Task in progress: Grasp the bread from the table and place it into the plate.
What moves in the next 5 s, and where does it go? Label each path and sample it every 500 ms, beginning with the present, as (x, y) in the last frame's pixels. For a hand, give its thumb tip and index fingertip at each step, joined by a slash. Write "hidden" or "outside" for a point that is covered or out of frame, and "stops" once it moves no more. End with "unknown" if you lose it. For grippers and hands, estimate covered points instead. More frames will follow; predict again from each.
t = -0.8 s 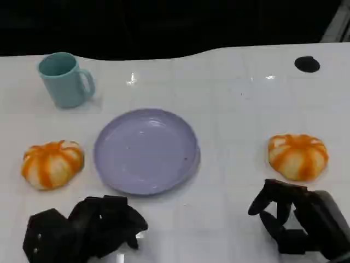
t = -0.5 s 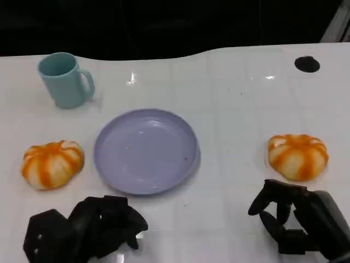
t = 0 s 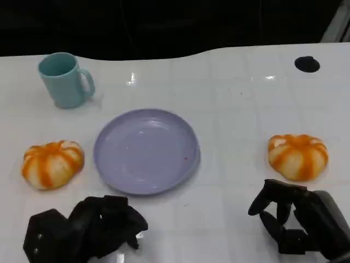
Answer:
orange-striped bread bun: (298, 157) (298, 157) (298, 157) (298, 157) (298, 157) (297, 158) (293, 158) (283, 156) (250, 154) (208, 146) (182, 143)
right robot hand: (261, 213)/(250, 213) (262, 203)/(249, 183) (274, 190)/(265, 142) (284, 186)/(274, 127) (285, 184)/(274, 129) (284, 182)/(273, 136) (284, 180)/(273, 148) (276, 179)/(267, 151) (247, 180)/(237, 154) (209, 171)/(198, 149) (183, 167)/(172, 146)

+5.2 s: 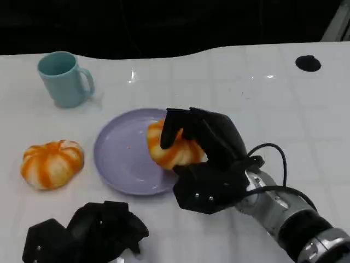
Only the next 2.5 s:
orange-striped bread bun: (176, 145) (150, 159) (145, 159) stops
right robot hand: (174, 168)/(165, 147) (156, 165)/(139, 118) (175, 175)/(160, 116) (214, 190)/(201, 138) (250, 198)/(237, 187) (264, 215)/(252, 214)

